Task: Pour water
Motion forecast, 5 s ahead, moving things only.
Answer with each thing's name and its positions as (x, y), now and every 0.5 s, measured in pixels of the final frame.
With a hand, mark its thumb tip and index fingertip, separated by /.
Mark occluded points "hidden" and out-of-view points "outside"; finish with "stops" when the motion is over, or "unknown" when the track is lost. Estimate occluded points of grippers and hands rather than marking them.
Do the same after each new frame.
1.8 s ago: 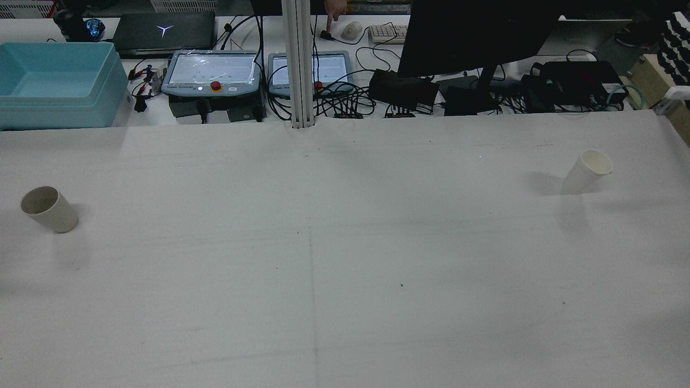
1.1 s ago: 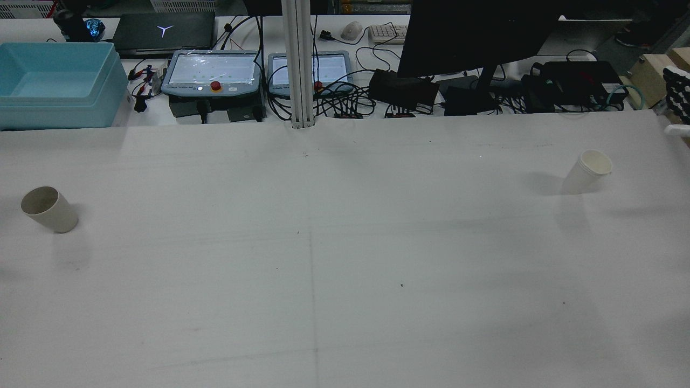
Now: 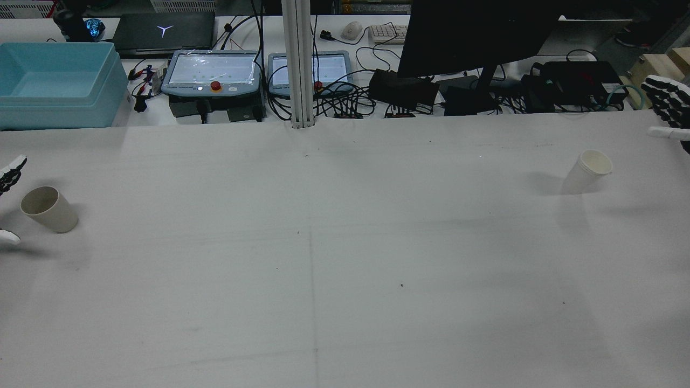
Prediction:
beige paper cup: (50, 209) (50, 209) (50, 209) (50, 209) (50, 209) (50, 209) (49, 208) (49, 206) (58, 194) (74, 173) (83, 155)
left robot hand: (18, 240)/(26, 157) (33, 238)/(40, 156) (48, 236)/(55, 155) (54, 233)/(61, 155) (57, 231)/(63, 155) (58, 229)/(63, 154) (61, 224)/(64, 154) (64, 218)/(64, 154) (76, 205)/(76, 141) (92, 183)/(92, 116) (102, 166)/(100, 96)
right robot hand: (649, 130)/(647, 78) (651, 132)/(649, 79) (653, 134)/(651, 79) (654, 136)/(652, 80) (655, 137)/(653, 81) (656, 137)/(654, 81) (657, 137)/(655, 81) (658, 138)/(655, 82) (664, 141)/(662, 86) (656, 159)/(654, 109) (639, 173)/(638, 126)

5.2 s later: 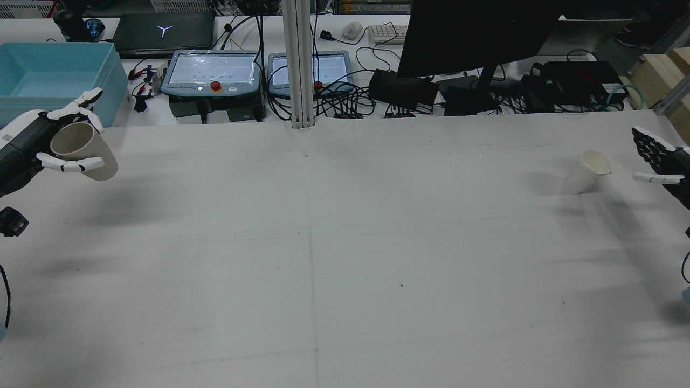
beige paper cup: (84, 151) (88, 138) (92, 134) (94, 132) (93, 133) (93, 134) (93, 134) (93, 133) (97, 130) stops
left robot hand: (103, 162)/(101, 91) (107, 147)/(102, 75) (111, 143)/(106, 72) (113, 141)/(107, 70) (112, 143)/(106, 72) (111, 143)/(105, 73) (112, 143)/(105, 73) (113, 143)/(106, 73) (117, 139)/(110, 69) stops
right robot hand: (633, 176)/(633, 128) (608, 189)/(605, 132) (605, 194)/(606, 137) (597, 194)/(599, 139) (580, 200)/(582, 146) (572, 200)/(572, 153) (580, 193)/(576, 157) (592, 186)/(586, 159) (601, 184)/(612, 149) (611, 194)/(616, 143) (611, 197)/(615, 142)

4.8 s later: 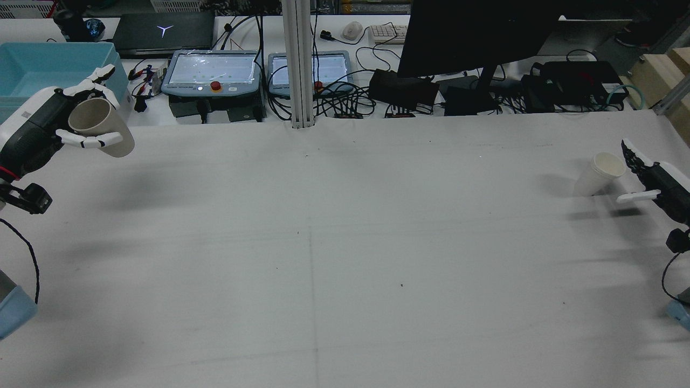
beige paper cup: (101, 127) (101, 128) (100, 128) (115, 130) (130, 132) (146, 135) (165, 138) (180, 145) (255, 200) (277, 210) (302, 201)
white paper cup: (599, 174) (597, 173) (594, 172) (599, 171) (605, 169) (611, 167) (616, 167) (617, 164) (592, 122) (560, 110) (502, 107)
left robot hand: (121, 137)/(114, 66) (120, 137)/(113, 66) (120, 138)/(112, 67) (134, 140)/(127, 70) (149, 143)/(143, 72) (164, 145)/(159, 75) (183, 149)/(177, 82) (199, 156)/(193, 91) (271, 218)/(271, 155) (293, 227)/(293, 166) (318, 216)/(315, 157)
right robot hand: (618, 199)/(623, 140) (601, 193)/(603, 145) (584, 187)/(582, 151) (589, 185)/(586, 151) (595, 183)/(591, 151) (601, 181)/(596, 151) (606, 181)/(601, 151) (607, 177)/(602, 147) (589, 141)/(575, 107) (556, 130)/(544, 96) (497, 129)/(484, 93)

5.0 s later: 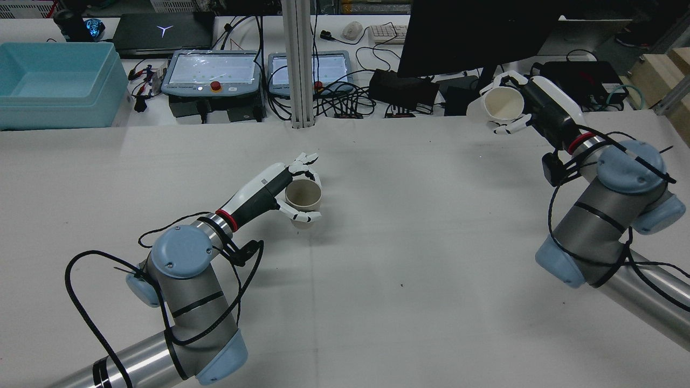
beige paper cup: (304, 200) (325, 191) (330, 190) (334, 189) (336, 190) (327, 173) (294, 164) (234, 149) (230, 148) stops
white paper cup: (497, 107) (455, 104) (427, 121) (399, 137) (393, 140) (471, 138) (560, 114) (630, 141) (639, 163) (648, 183) (648, 184)
left robot hand: (320, 216)/(317, 156) (340, 206)/(338, 146) (344, 205)/(343, 145) (347, 204)/(348, 144) (343, 209)/(350, 145) (344, 186)/(342, 127) (311, 175)/(308, 117) (254, 159)/(248, 99) (250, 158)/(244, 99) stops
right robot hand: (493, 129)/(480, 93) (451, 127)/(440, 88) (427, 143)/(417, 101) (403, 158)/(395, 113) (399, 160)/(388, 116) (467, 161)/(460, 117) (548, 136)/(544, 97) (618, 158)/(629, 122) (631, 178)/(642, 146) (643, 196)/(654, 168) (646, 185)/(666, 152)

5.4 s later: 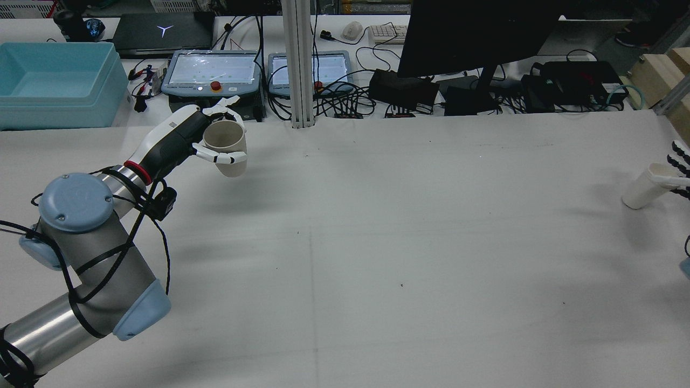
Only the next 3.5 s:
beige paper cup: (225, 147) (198, 121) (154, 93) (126, 97) (74, 133) (30, 177) (22, 195) (25, 201)
left robot hand: (246, 156)/(238, 97) (218, 127)/(212, 72) (174, 96)/(169, 44) (143, 100)/(141, 48) (90, 139)/(92, 83) (48, 189)/(49, 124) (40, 205)/(41, 143) (42, 218)/(43, 150)
right robot hand: (653, 179)/(673, 142) (674, 183)/(687, 146) (687, 176)/(680, 147) (689, 158)/(670, 137) (662, 122)/(653, 108) (659, 118)/(656, 106) (652, 125)/(651, 107) (648, 127)/(647, 109)

